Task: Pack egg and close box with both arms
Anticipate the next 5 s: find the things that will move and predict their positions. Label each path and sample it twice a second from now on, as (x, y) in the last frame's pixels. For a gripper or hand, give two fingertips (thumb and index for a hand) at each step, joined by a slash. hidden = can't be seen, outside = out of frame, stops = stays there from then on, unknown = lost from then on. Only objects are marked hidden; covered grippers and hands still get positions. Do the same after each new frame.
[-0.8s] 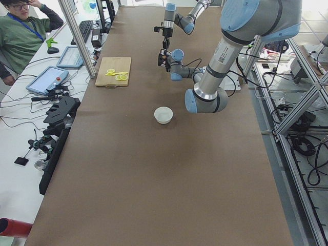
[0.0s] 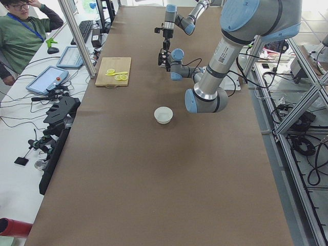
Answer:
green-handled reacher tool: (59, 31) (59, 31) (59, 31) (59, 31) (59, 31) (59, 31) (59, 31) (59, 30) (59, 29) (44, 22) (28, 15)
hand on the left: (15, 81)/(12, 85) (15, 81)/(12, 85) (15, 78)/(12, 82) (14, 70)/(14, 73) (13, 62)/(15, 65) (22, 53)/(26, 55) (49, 42)/(53, 44) (50, 39)/(53, 42) (50, 37)/(52, 41) (42, 34)/(45, 39) (33, 31)/(37, 37)
hand on the right: (28, 4)/(26, 1) (28, 4)/(26, 1) (28, 4)/(26, 0) (28, 3)/(25, 0) (28, 3)/(25, 0) (31, 3)/(29, 0) (39, 1)/(41, 0) (43, 2)/(43, 0) (46, 2)/(45, 0) (40, 3)/(38, 0) (33, 3)/(31, 0)
robot's left gripper: (166, 66)/(166, 66) (164, 67)/(164, 67) (155, 75)/(158, 67) (151, 74)/(153, 63) (148, 87)/(152, 77) (137, 131)/(145, 119) (150, 171)/(155, 154) (155, 175)/(160, 157) stops
robot's right gripper: (165, 57)/(166, 56) (164, 55)/(166, 55) (161, 52)/(164, 52) (158, 42)/(162, 40) (154, 29)/(157, 24) (158, 17)/(159, 12) (168, 7)/(167, 2) (175, 7)/(174, 3) stops

